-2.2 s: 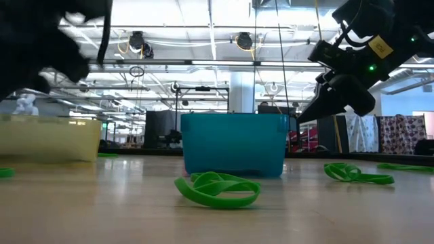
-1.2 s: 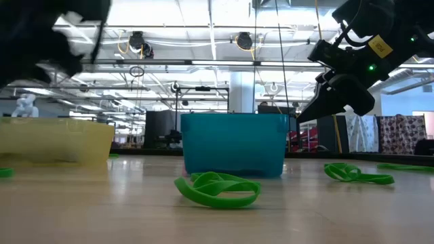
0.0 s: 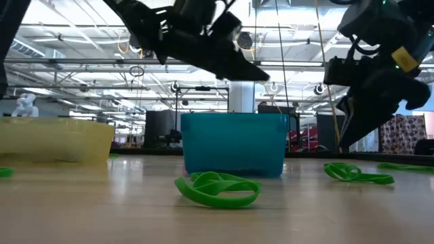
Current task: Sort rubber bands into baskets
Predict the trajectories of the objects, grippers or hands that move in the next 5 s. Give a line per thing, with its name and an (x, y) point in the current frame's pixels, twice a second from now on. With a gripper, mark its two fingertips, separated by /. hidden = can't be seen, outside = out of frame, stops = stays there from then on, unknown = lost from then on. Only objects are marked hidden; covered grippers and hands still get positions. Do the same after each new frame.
green rubber band: (337, 167) (337, 167) (334, 162) (297, 105) (269, 64) (264, 59) (263, 61) (265, 65) (267, 67) (267, 70) (194, 75)
robot's left gripper: (269, 76)/(269, 75) (224, 89)/(223, 93) (210, 57)/(207, 52) (236, 80)/(233, 77) (262, 71)/(260, 66) (267, 66)/(263, 60) (267, 68)/(260, 59) (272, 67)/(266, 58) (272, 72)/(268, 64) (271, 71)/(271, 70) (221, 90)/(221, 90)
robot's right gripper: (342, 147)/(341, 147) (329, 161)/(325, 158) (329, 172)/(327, 171) (283, 102)/(283, 102) (255, 35)/(255, 35) (251, 49)/(251, 49) (253, 57)/(253, 57) (253, 60)/(253, 60) (254, 62)/(254, 62) (255, 57)/(253, 63) (271, 73)/(265, 81)

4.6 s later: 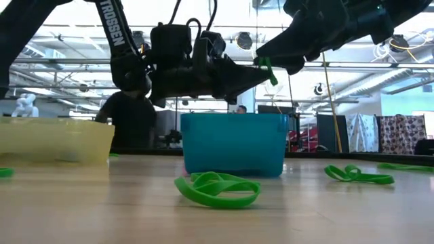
green rubber band: (267, 70) (176, 77) (98, 80) (82, 84) (165, 66) (202, 103) (212, 114) hidden hidden hidden hidden
robot's left gripper: (270, 73)/(270, 73) (186, 84)/(186, 84) (76, 86)/(76, 86) (74, 88)/(74, 88) (162, 69)/(162, 69) (203, 108)/(203, 108) (211, 117)/(211, 117) (212, 118)/(215, 118) (188, 108)/(190, 108) (131, 118)/(133, 119) (126, 137)/(127, 138)
robot's right gripper: (256, 55)/(254, 63) (274, 77)/(268, 85) (275, 78)/(267, 84) (279, 85)/(271, 90) (275, 95)/(270, 94) (271, 106)/(272, 104) (279, 118)/(280, 116) (284, 132)/(281, 124) (281, 132)/(281, 125) (280, 131)/(278, 129) (278, 130)/(276, 127)

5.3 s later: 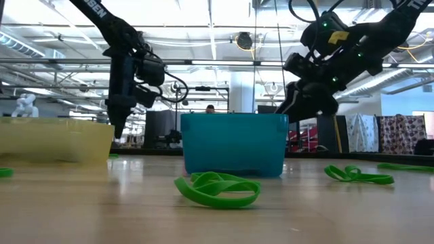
green rubber band: (106, 155) (106, 155) (106, 155) (113, 155) (204, 103) (230, 119) hidden hidden hidden hidden hidden
robot's left gripper: (117, 137)/(117, 138) (114, 146)/(113, 149) (110, 160)/(109, 163) (120, 154)/(120, 155) (209, 97)/(209, 97) (231, 110)/(231, 110) (218, 113)/(224, 110) (235, 64)/(238, 51) (167, 94)/(159, 84) (186, 48)/(163, 41) (280, 122)/(253, 117)
robot's right gripper: (274, 125)/(271, 121) (275, 126)/(272, 122) (284, 135)/(290, 140) (283, 135)/(291, 141) (299, 148)/(305, 151) (299, 148)/(304, 150) (306, 152)/(310, 154) (313, 157)/(316, 158) (321, 146)/(323, 158) (309, 106)/(322, 131) (386, 11)/(369, 65)

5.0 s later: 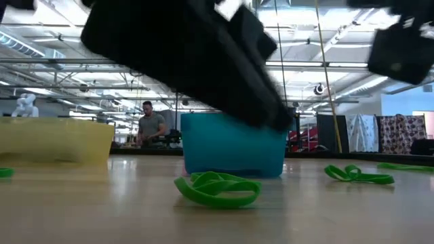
green rubber band: (217, 192) (215, 166) (214, 141) (233, 56) (212, 90) hidden hidden hidden hidden hidden hidden
robot's left gripper: (280, 122)/(253, 117) (225, 192)/(201, 204) (185, 176)/(181, 177) (238, 21)/(238, 20) (207, 90)/(208, 90) (203, 123)/(203, 123) (195, 120)/(199, 121) (135, 73)/(134, 66) (34, 64)/(10, 47) outside outside
robot's right gripper: (386, 11)/(369, 65) outside/(402, 56) (391, 21)/(382, 66) (399, 41)/(384, 78) (317, 64)/(330, 89) (292, 76)/(305, 96) (288, 97)/(294, 111) (286, 104)/(284, 110) (279, 106)/(280, 110) stops

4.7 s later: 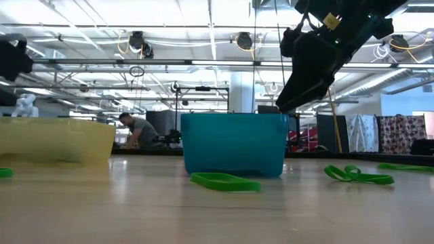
green rubber band: (406, 167) (406, 167) (406, 167) (406, 167) (406, 167) (406, 167) (406, 167) (406, 167) (406, 167) (406, 167) (382, 144)
robot's left gripper: outside outside outside (139, 19)/(139, 19) (210, 51)/(210, 51) (220, 118)/(220, 118) (214, 122)/(218, 120) (208, 125)/(214, 122) (219, 72)/(223, 65) (192, 40)/(197, 34) (179, 51)/(184, 45)
robot's right gripper: (277, 106)/(281, 112) (276, 105)/(281, 112) (275, 104)/(280, 112) (274, 102)/(279, 111) (275, 99)/(283, 111) (271, 91)/(284, 108) (278, 89)/(290, 106) (318, 91)/(328, 103) (385, 122)/(393, 123) (410, 163)/(418, 163) (418, 173)/(419, 173)

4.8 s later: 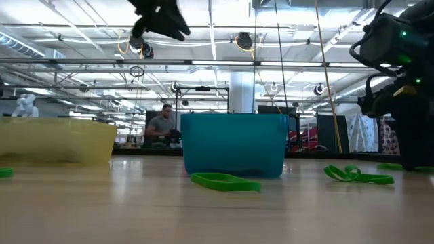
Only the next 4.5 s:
green rubber band: (406, 167) (348, 109) (290, 50) (275, 31) (275, 25) (281, 18) (277, 22) (271, 29) (268, 32) (249, 71)
robot's left gripper: (186, 40)/(191, 34) (202, 31)/(203, 18) (244, 30)/(245, 15) (271, 9)/outside (271, 12)/outside (270, 20)/(270, 4) (270, 19)/(270, 3) (268, 31)/(268, 15) (267, 25)/(267, 23) (257, 49)/(257, 49)
robot's right gripper: (416, 175)/(424, 175) (377, 140)/(377, 140) (287, 50)/(287, 50) (268, 18)/(268, 18) (271, 13)/(271, 13) (274, 4)/(274, 4) (269, 24)/(269, 24) (266, 26)/(266, 26) (266, 26)/(267, 27) (269, 23)/(272, 44)

